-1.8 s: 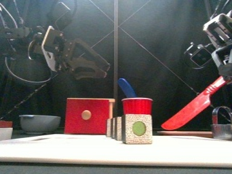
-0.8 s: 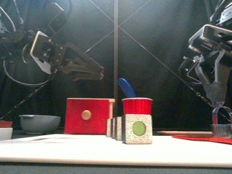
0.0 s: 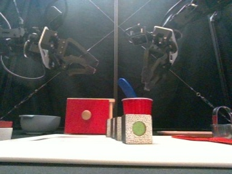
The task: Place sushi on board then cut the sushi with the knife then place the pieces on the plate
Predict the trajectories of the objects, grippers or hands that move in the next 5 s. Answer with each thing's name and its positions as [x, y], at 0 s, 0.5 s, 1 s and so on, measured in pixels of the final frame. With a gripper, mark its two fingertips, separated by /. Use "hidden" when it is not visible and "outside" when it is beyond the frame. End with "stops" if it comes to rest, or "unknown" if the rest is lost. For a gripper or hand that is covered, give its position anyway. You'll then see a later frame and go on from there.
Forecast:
sushi piece with red centre: [116, 128] [116, 128] [116, 128] [131, 116] [153, 107] [179, 115] [174, 125] [171, 128] stops
robot's left gripper: [85, 71]/[85, 66] [77, 78]/[78, 73] [75, 81]/[76, 77] [74, 82]/[75, 78] [74, 82]/[75, 79] [73, 84]/[75, 80] [73, 83]/[72, 80] [74, 82]/[73, 78] [74, 83]/[76, 79] [72, 86]/[75, 82] [71, 87]/[74, 83]
robot's right gripper: [141, 80]/[144, 89] [110, 101]/[110, 107] [107, 110]/[108, 115] [108, 115]/[108, 118] [148, 95]/[150, 100] [173, 114]/[181, 117] [159, 121]/[173, 125] [154, 105]/[166, 110] [138, 90]/[138, 97] [117, 105]/[117, 108] [117, 107]/[117, 110]

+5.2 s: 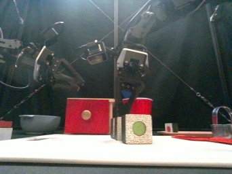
sushi piece with red centre: [121, 128] [135, 122] [169, 107] [185, 112] [185, 126] [184, 128] stops
sushi piece with green centre: [127, 129] [127, 129] [127, 129] [127, 129] [127, 129] [127, 129] [127, 129] [127, 129] [127, 129] [151, 125] [190, 119]
robot's left gripper: [70, 87]/[74, 84] [70, 88]/[73, 84] [69, 89]/[72, 86] [69, 89]/[72, 85] [69, 89]/[71, 86] [69, 89]/[71, 86] [69, 89]/[72, 85] [69, 89]/[71, 86] [67, 90]/[71, 87] [67, 91]/[70, 88] [66, 92]/[69, 89]
robot's right gripper: [117, 112]/[117, 114] [115, 115]/[116, 117] [153, 95]/[155, 100] [183, 108]/[192, 111] [173, 124]/[185, 127] [162, 101]/[171, 105] [129, 89]/[133, 95] [121, 102]/[119, 107] [124, 115]/[122, 117] [140, 109]/[141, 113] [197, 111]/[201, 112]

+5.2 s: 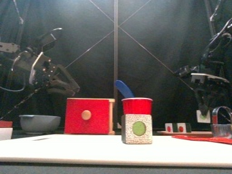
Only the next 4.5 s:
sushi piece with green centre: [204, 116] [198, 126] [197, 128] stops
sushi piece with green centre: [137, 129] [137, 129] [137, 129] [137, 129] [137, 129] [144, 123] [164, 107] [188, 97] [222, 115] [216, 127]
robot's left gripper: [66, 92]/[69, 89] [66, 92]/[69, 89] [66, 92]/[69, 89] [71, 87]/[75, 83] [71, 87]/[75, 83] [71, 87]/[75, 83] [71, 87]/[74, 84] [71, 88]/[74, 85] [69, 91]/[72, 88] [69, 91]/[72, 88]
robot's right gripper: [198, 117]/[204, 118] [187, 124]/[198, 126] [168, 98]/[175, 103] [146, 85]/[143, 94] [133, 103]/[126, 107] [135, 119]/[130, 121] [133, 110]/[131, 114] [190, 94]/[193, 98] [214, 115]/[221, 115] [204, 123]/[218, 126]

